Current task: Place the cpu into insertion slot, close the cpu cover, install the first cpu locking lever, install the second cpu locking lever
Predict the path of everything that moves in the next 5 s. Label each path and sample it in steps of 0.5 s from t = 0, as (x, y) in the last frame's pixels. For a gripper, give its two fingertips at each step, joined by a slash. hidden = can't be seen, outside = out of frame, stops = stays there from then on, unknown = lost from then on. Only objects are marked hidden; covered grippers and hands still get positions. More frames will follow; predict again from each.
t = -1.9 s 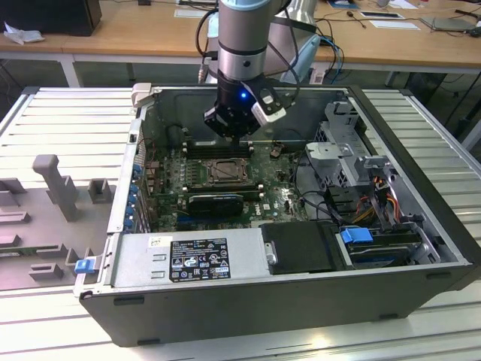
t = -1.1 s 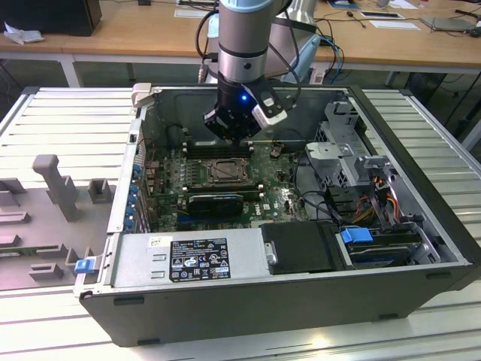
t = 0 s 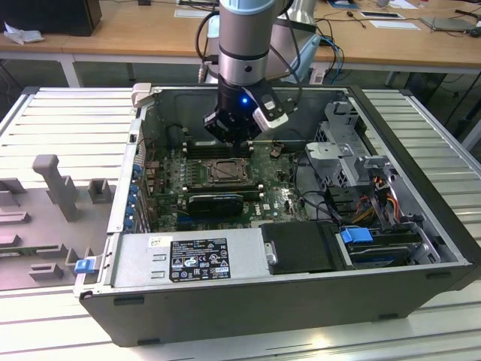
gripper: (235, 155)/(235, 155) (236, 157)/(235, 157) (236, 154)/(236, 154) (236, 153)/(236, 153) (236, 155)/(236, 155) (237, 155)/(236, 155) (237, 157)/(237, 157) (237, 162)/(237, 162) (237, 163)/(236, 163) (236, 168)/(236, 168) (236, 174)/(236, 174)

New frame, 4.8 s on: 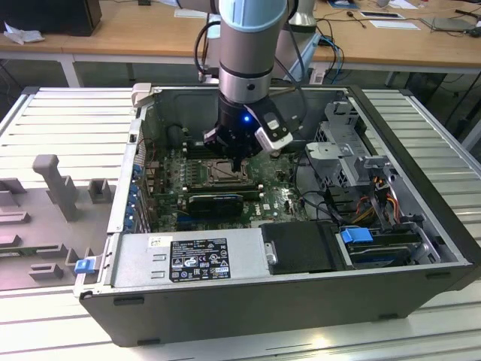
gripper: (236, 170)/(236, 170) (236, 176)/(236, 176) (235, 176)/(234, 176) (231, 174)/(231, 174) (227, 175)/(226, 175) (223, 177)/(223, 177) (219, 178)/(219, 178) (215, 183)/(215, 183) (210, 184)/(210, 184) stops

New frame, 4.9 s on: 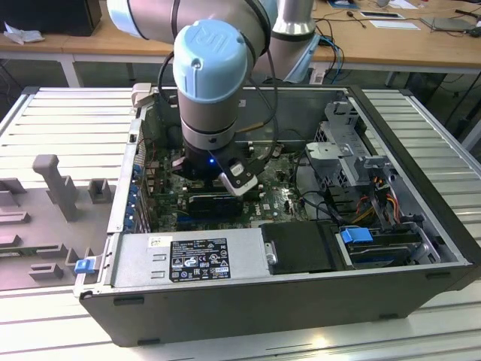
gripper: (208, 185)/(208, 185) (207, 184)/(207, 184) (207, 180)/(207, 180) (207, 174)/(207, 174) (210, 168)/(210, 168) (225, 165)/(225, 165) (231, 167)/(230, 167) (222, 172)/(222, 172) (216, 176)/(215, 176) (209, 182)/(209, 182) (207, 185)/(207, 185)

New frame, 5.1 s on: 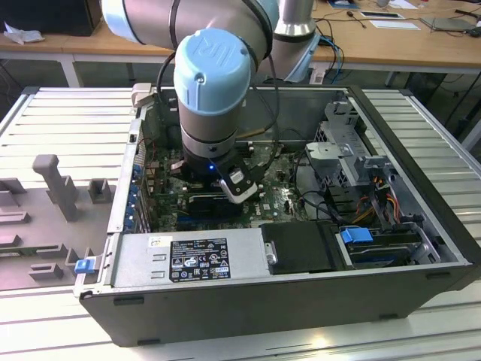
gripper: (207, 186)/(206, 186) (207, 185)/(206, 185) (206, 185)/(206, 185) (205, 185)/(205, 185) (205, 184)/(205, 184) (205, 185)/(205, 185) (205, 186)/(205, 186) (205, 183)/(205, 183) (205, 178)/(205, 178) (205, 172)/(205, 172) (205, 167)/(205, 167)

